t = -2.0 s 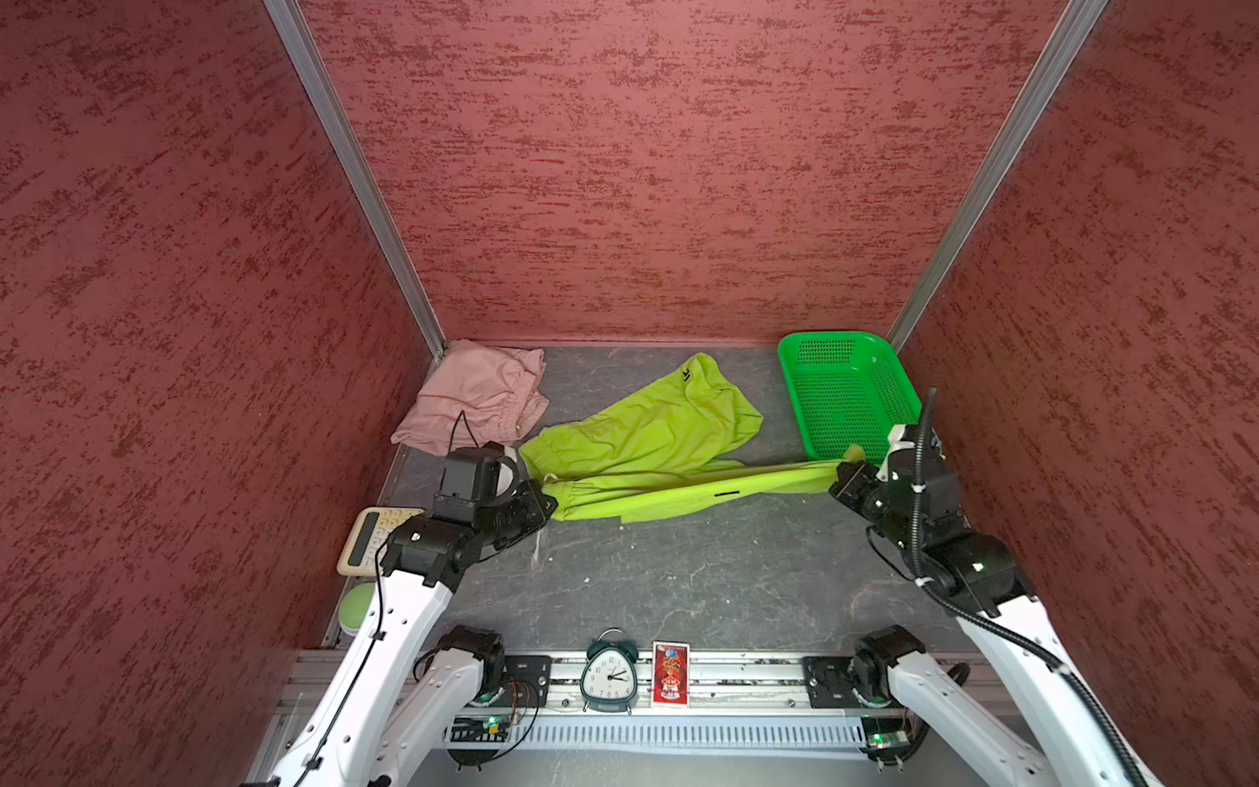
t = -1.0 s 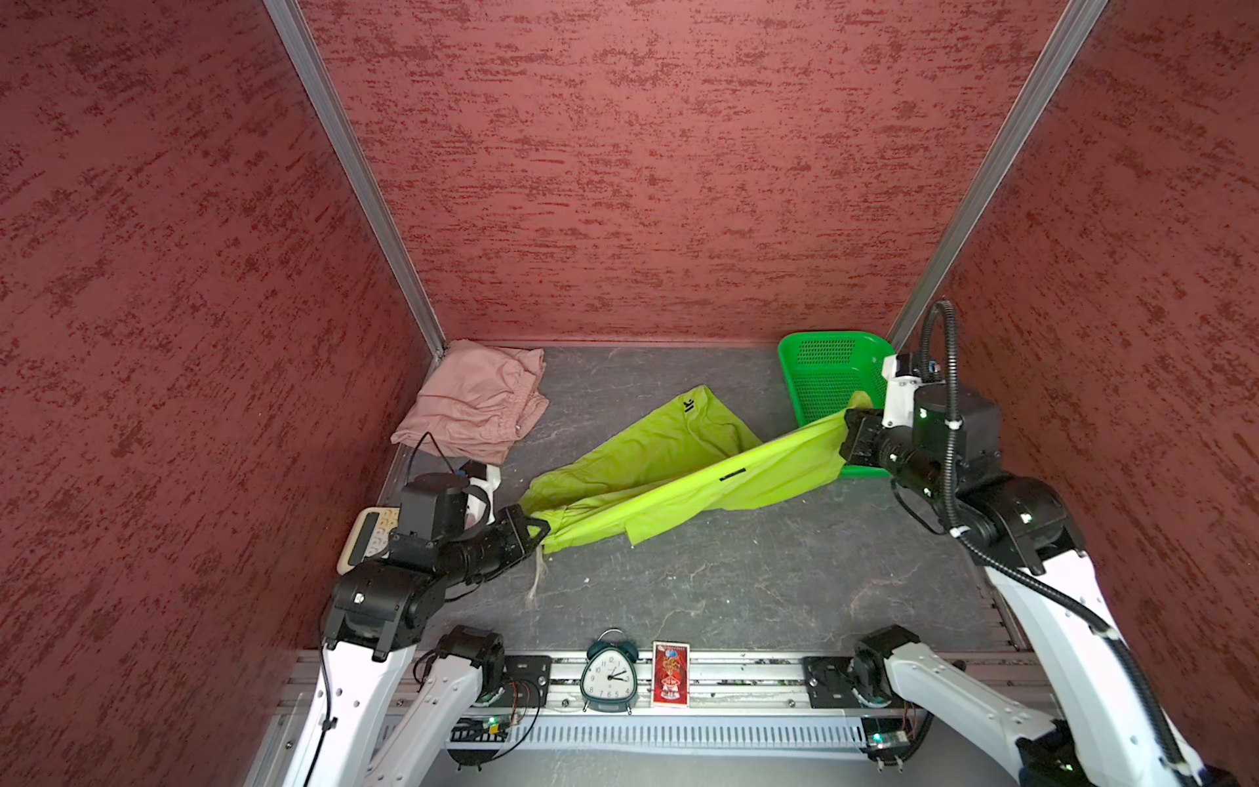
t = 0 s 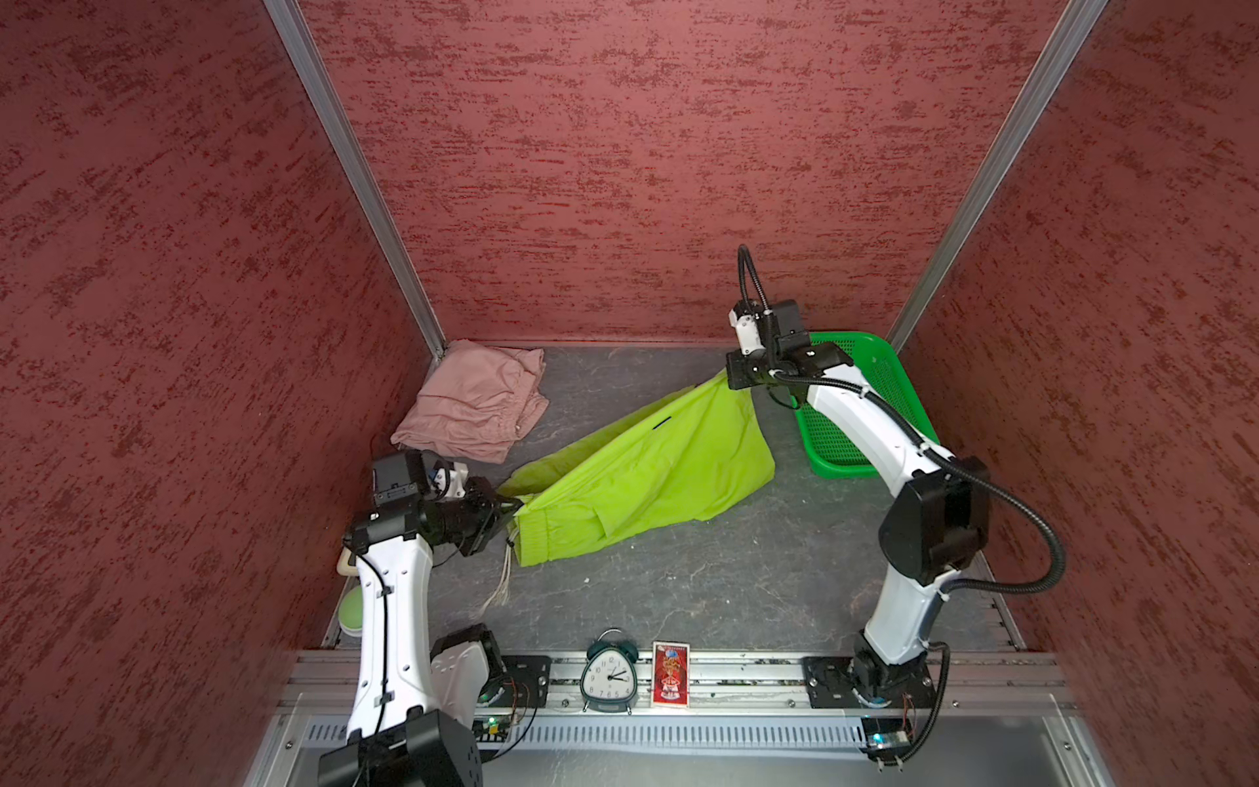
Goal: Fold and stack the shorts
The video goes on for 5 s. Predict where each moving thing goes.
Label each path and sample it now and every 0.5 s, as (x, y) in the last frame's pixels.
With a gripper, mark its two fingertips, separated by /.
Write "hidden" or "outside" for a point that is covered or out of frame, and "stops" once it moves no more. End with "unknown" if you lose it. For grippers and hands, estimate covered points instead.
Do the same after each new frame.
lime green shorts: (643, 470) (647, 449) (669, 466) (651, 474) (628, 473) (612, 476) (602, 478) (604, 478) (620, 481) (648, 484) (651, 485)
robot's left gripper: (518, 507)/(519, 506) (515, 494)/(516, 493) (545, 529)/(546, 528) (536, 530)/(537, 528) (512, 517)/(513, 515) (482, 523)/(488, 502) (435, 511)/(454, 461) (475, 491)/(498, 449) (491, 486)/(520, 449) (540, 479)/(576, 454) (532, 501)/(568, 476)
robot's right gripper: (736, 364)/(736, 364) (763, 357)/(764, 356) (823, 376)/(823, 376) (760, 361)/(761, 361) (706, 358)/(706, 358) (690, 360)/(707, 354) (700, 405)/(734, 397) (709, 453)/(740, 449) (753, 462)/(753, 462) (769, 453)/(799, 456) (710, 416)/(747, 414)

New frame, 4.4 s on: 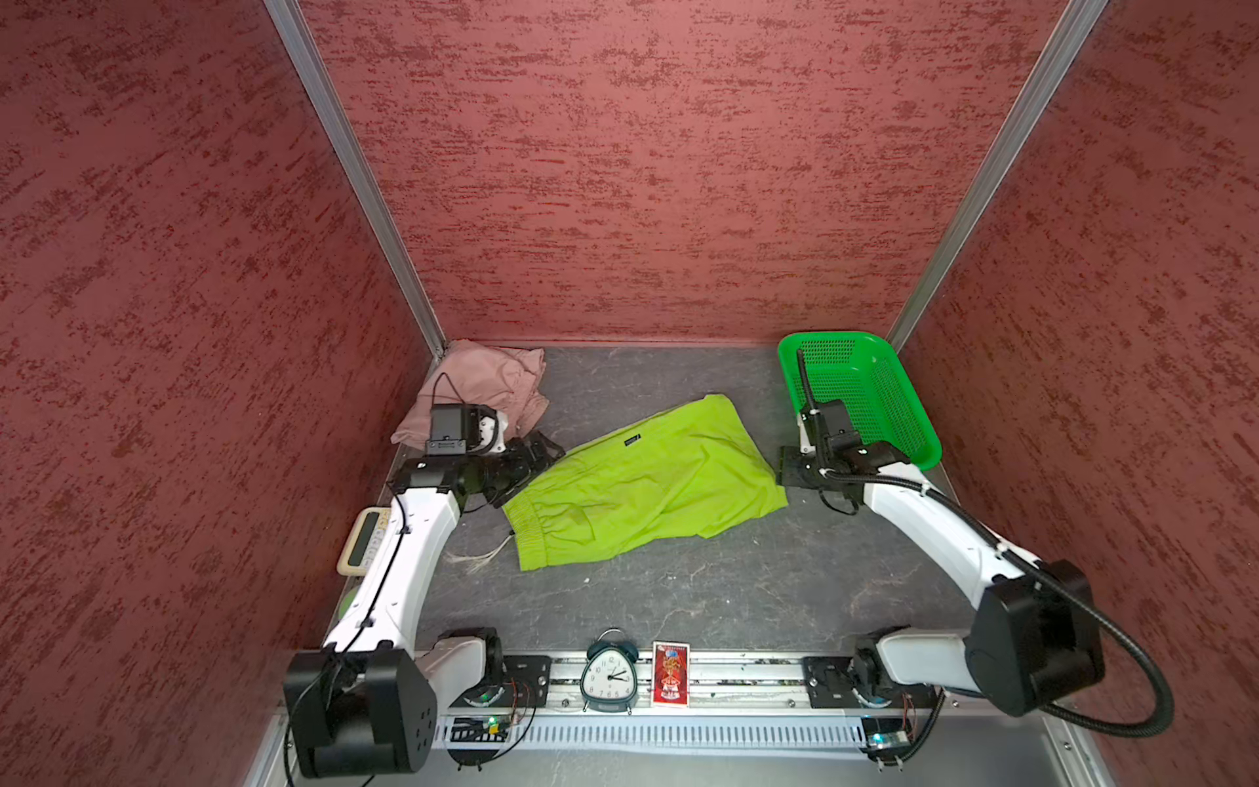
lime green shorts: (647, 484) (651, 485) (654, 485) (659, 485) (668, 481) (677, 478) (681, 476) (681, 475) (686, 471) (695, 468) (697, 468)
robot's left gripper: (528, 480)/(563, 453) (532, 500)/(569, 474) (528, 509)/(565, 482) (525, 504)/(562, 478) (503, 474)/(541, 447) (449, 464)/(488, 431) (423, 466)/(458, 427) (419, 468)/(452, 428) (450, 491)/(473, 451) (537, 531)/(548, 489) (550, 518)/(565, 479)
robot's right gripper: (775, 468)/(808, 471) (711, 420)/(748, 419) (716, 418)/(749, 415) (752, 428)/(752, 428) (759, 403)/(795, 400) (607, 514)/(635, 470) (563, 563)/(575, 513) (565, 537)/(573, 507) (578, 525)/(579, 522) (585, 513)/(587, 510) (580, 511)/(582, 508)

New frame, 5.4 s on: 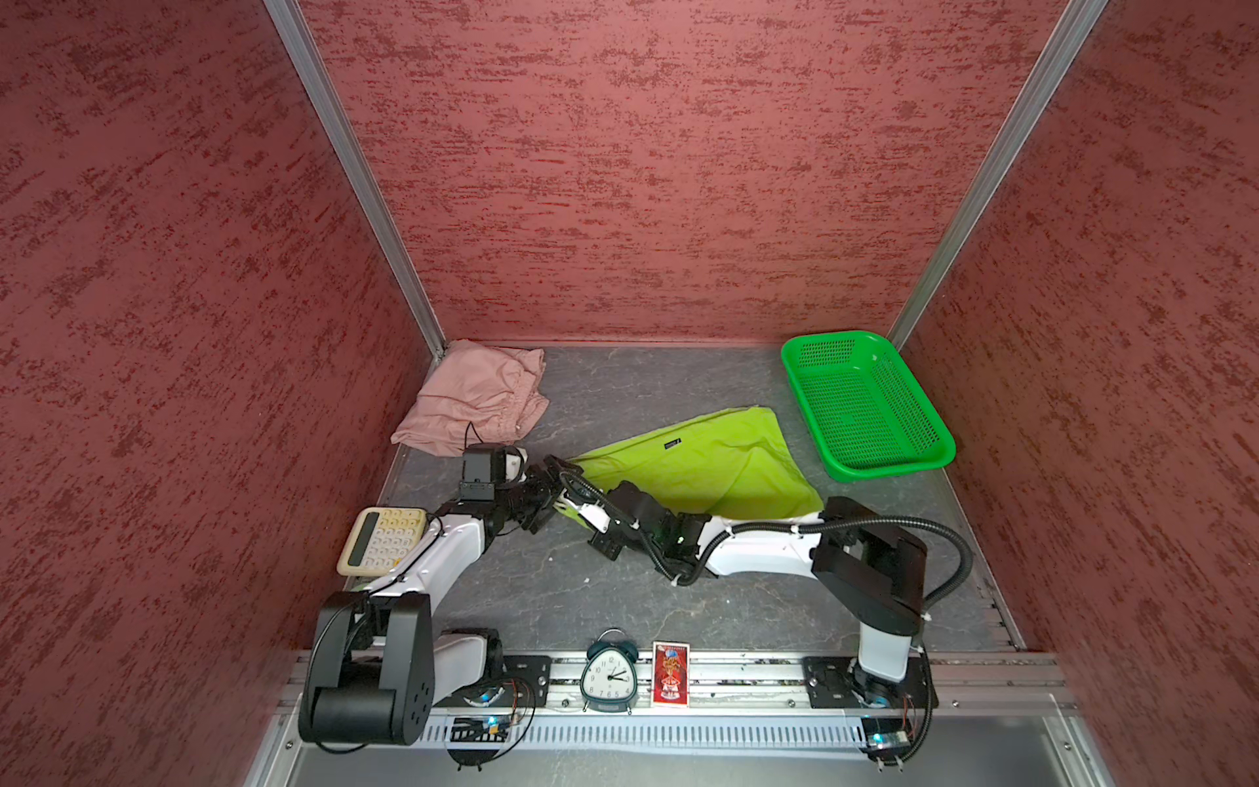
lime green shorts: (698, 468) (695, 472) (647, 480) (607, 487) (594, 488) (579, 488) (554, 480) (582, 483) (595, 486) (602, 487) (608, 487)
robot's left gripper: (560, 505)/(582, 471) (571, 494)/(576, 488) (549, 462)/(552, 459) (523, 443)/(528, 441) (497, 440)/(502, 438) (496, 437)/(501, 435) (470, 420)/(475, 418) (527, 436)/(532, 435) (588, 441)/(593, 440) (618, 448)/(635, 445) (610, 396)/(655, 388)
robot's right gripper: (580, 516)/(582, 513) (575, 529)/(589, 505) (628, 465)/(649, 447) (595, 536)/(596, 535) (570, 524)/(581, 515) (567, 471)/(567, 471) (572, 469)/(581, 467) (649, 493)/(666, 490) (650, 497)/(662, 495) (643, 497)/(667, 495) (677, 479)/(710, 471)

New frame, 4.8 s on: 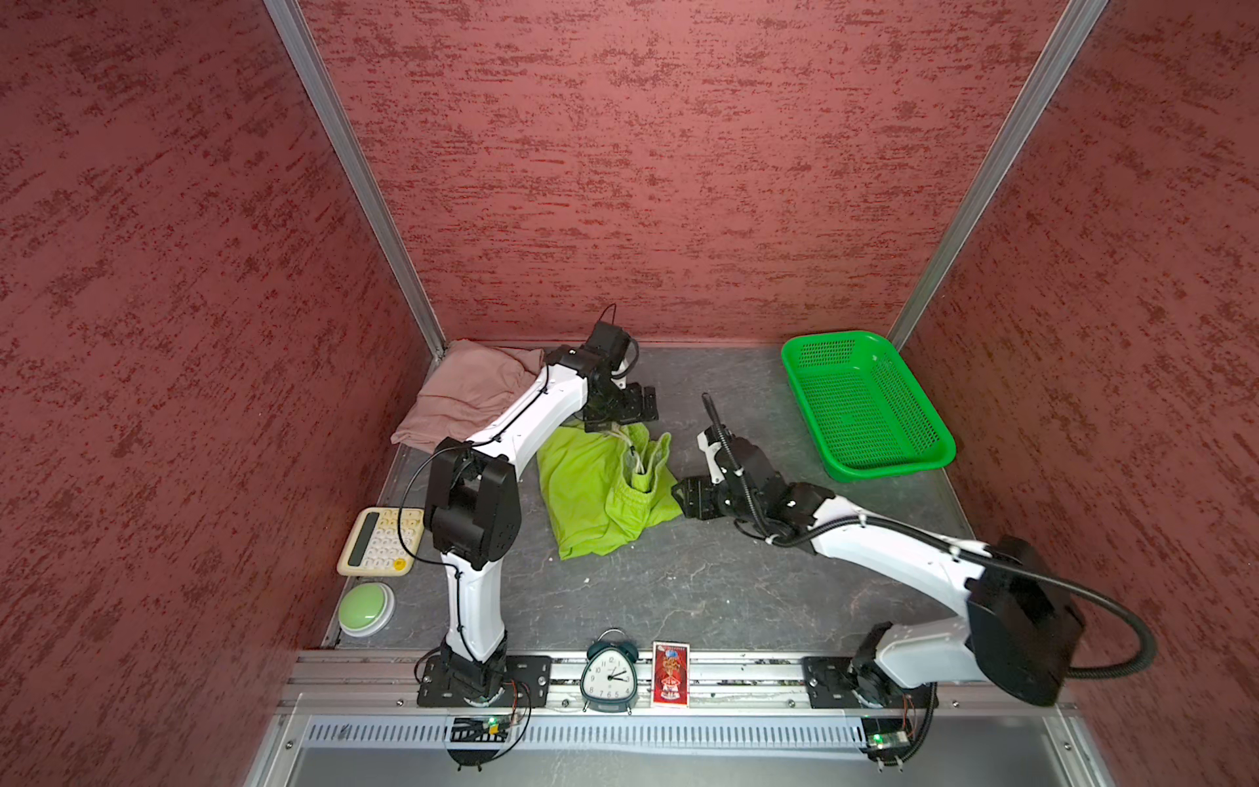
lime green shorts: (606, 488) (612, 485) (616, 484) (608, 485) (604, 487) (626, 488) (639, 488) (636, 488) stops
robot's left gripper: (613, 425)/(657, 417) (546, 409)/(592, 394) (529, 489)/(571, 468) (537, 449)/(578, 435) (534, 459)/(575, 447) (528, 471)/(568, 456) (567, 468)/(603, 458) (576, 467)/(611, 459) (588, 464)/(621, 457) (552, 449)/(590, 440) (535, 456)/(572, 442)
robot's right gripper: (673, 491)/(702, 487) (650, 468)/(679, 460) (674, 465)/(713, 463) (655, 456)/(683, 461) (666, 456)/(667, 456) (707, 472)/(724, 475) (701, 480)/(732, 489) (676, 461)/(698, 471) (679, 455)/(680, 455) (686, 450)/(687, 451) (659, 422)/(661, 423)

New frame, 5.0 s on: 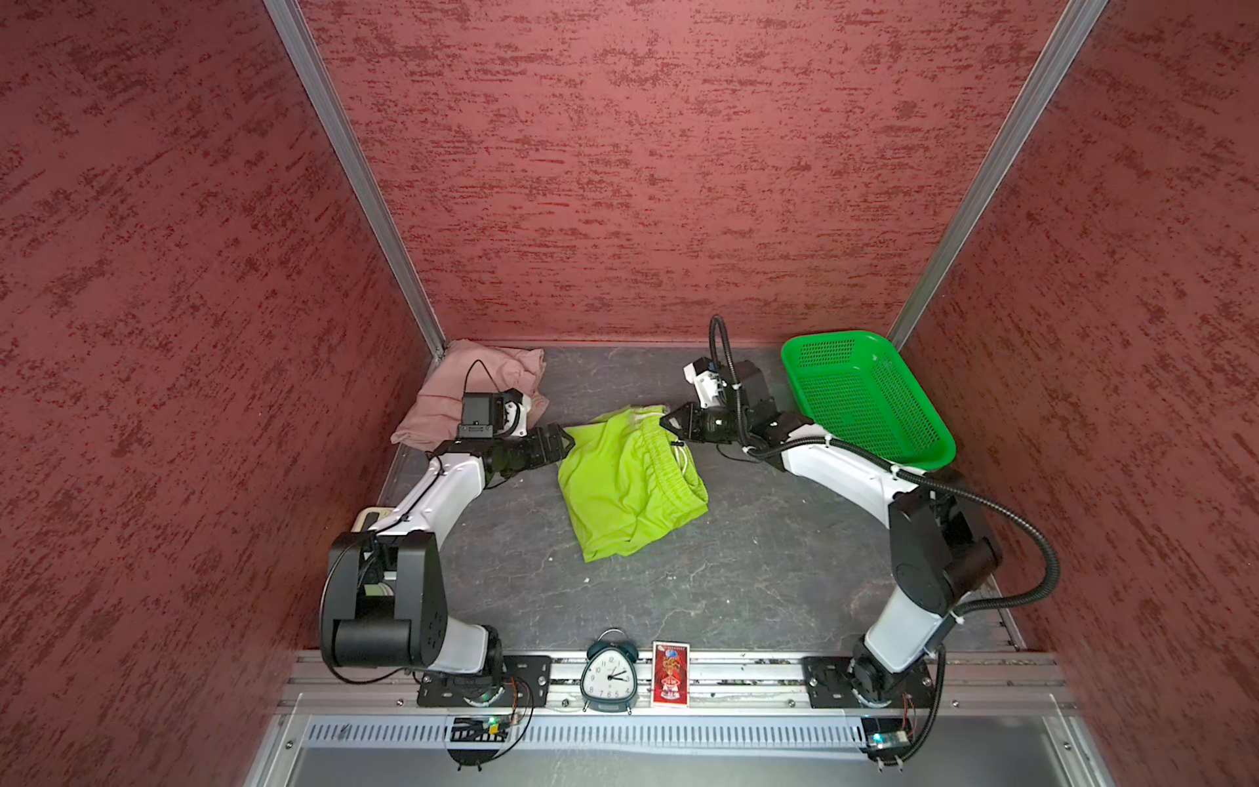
lime green shorts: (629, 482) (625, 486) (621, 489) (617, 492) (614, 492) (614, 492) (613, 492) (609, 495) (606, 500) (649, 498) (682, 497)
pink shorts: (474, 399) (474, 399) (474, 399) (474, 399) (474, 399) (474, 399) (475, 399) (479, 400) (484, 403) (517, 421) (542, 433)
robot's left gripper: (535, 456)/(572, 442) (527, 470)/(562, 452) (533, 468)/(568, 451) (531, 500)/(566, 477) (545, 525)/(575, 498) (552, 516)/(580, 489) (490, 426)/(533, 405) (476, 413)/(517, 399) (499, 431)/(535, 412) (559, 437)/(593, 421) (567, 442)/(604, 428)
robot's right gripper: (659, 422)/(661, 423) (632, 418)/(633, 418) (642, 431)/(661, 434) (657, 452)/(691, 446) (657, 478)/(684, 473) (659, 469)/(684, 467) (647, 474)/(672, 470) (648, 473)/(669, 473) (665, 487)/(669, 488) (718, 484)/(719, 484) (739, 479)/(773, 487)

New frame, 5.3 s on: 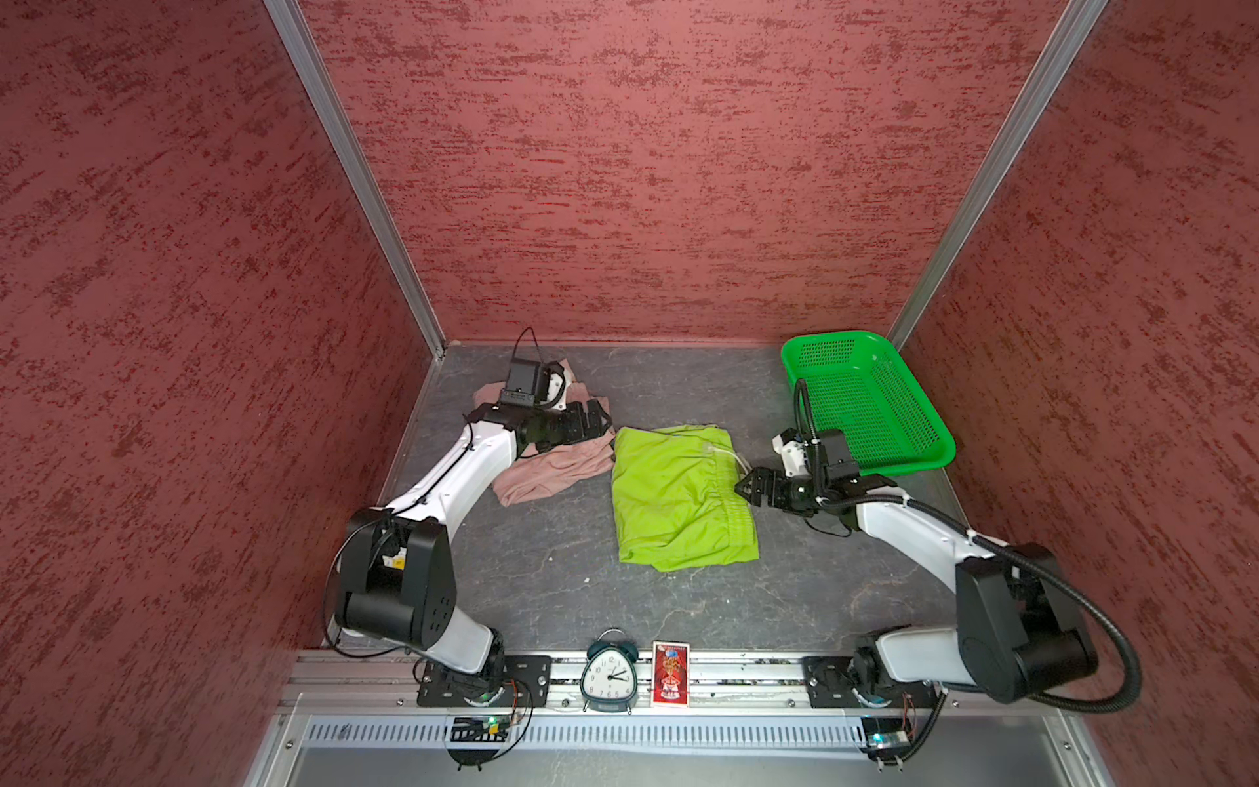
lime green shorts: (683, 498) (683, 498) (677, 498) (677, 498) (669, 465) (629, 412) (581, 389) (576, 384) (559, 426) (558, 428) (544, 426)
robot's left gripper: (571, 435)/(611, 424) (596, 507)/(635, 497) (622, 498)/(656, 491) (650, 499)/(650, 499) (665, 454)/(666, 454) (595, 406)/(596, 406) (567, 375)/(569, 375) (537, 386)/(538, 385) (511, 450)/(526, 432) (503, 443)/(523, 422) (507, 407)/(508, 407)
robot's right gripper: (735, 489)/(770, 498) (720, 488)/(749, 498) (719, 491)/(733, 497) (724, 491)/(724, 491) (721, 461)/(722, 461) (663, 381)/(664, 381) (619, 357)/(619, 357) (616, 347)/(617, 347) (598, 388)/(607, 391) (608, 401)/(629, 404) (610, 417)/(629, 419)

